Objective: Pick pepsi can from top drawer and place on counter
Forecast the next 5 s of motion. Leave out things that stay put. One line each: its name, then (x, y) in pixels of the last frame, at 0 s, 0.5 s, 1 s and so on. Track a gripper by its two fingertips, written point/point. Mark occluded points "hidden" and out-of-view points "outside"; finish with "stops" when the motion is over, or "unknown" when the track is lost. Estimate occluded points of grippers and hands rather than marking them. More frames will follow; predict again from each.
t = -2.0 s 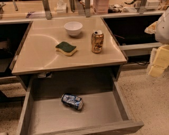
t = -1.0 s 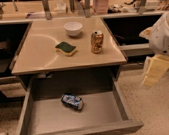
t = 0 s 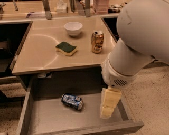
robot gripper: (105, 117)/(102, 65) (90, 121)/(92, 71) (76, 125)/(82, 76) (72, 123)/(80, 78) (69, 120)/(79, 81) (67, 118)/(78, 84) (67, 116)/(79, 88) (65, 117)/(78, 90) (64, 118)/(77, 92) (64, 118)/(76, 94) (68, 114)/(75, 98)

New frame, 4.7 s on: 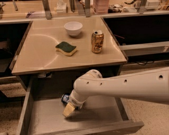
blue pepsi can: (72, 102) (71, 103) (68, 100) (64, 96) (57, 88) (48, 79) (40, 70) (34, 62) (31, 57) (31, 55) (31, 54)
robot gripper: (65, 117)/(76, 95) (69, 112)/(75, 99) (69, 109)/(74, 98) (67, 106)/(72, 93) (60, 100)/(66, 86) (51, 91)/(57, 76) (43, 81)/(48, 67) (36, 72)/(42, 58) (33, 66)/(38, 53) (32, 63)/(37, 51) (32, 62)/(36, 51)

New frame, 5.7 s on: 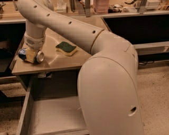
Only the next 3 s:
robot gripper: (32, 63)/(36, 52) (32, 63)/(36, 52) (32, 63)/(36, 52) (28, 65)/(39, 49) (24, 68)/(42, 46) (24, 65)/(43, 42) (23, 50)/(46, 26)

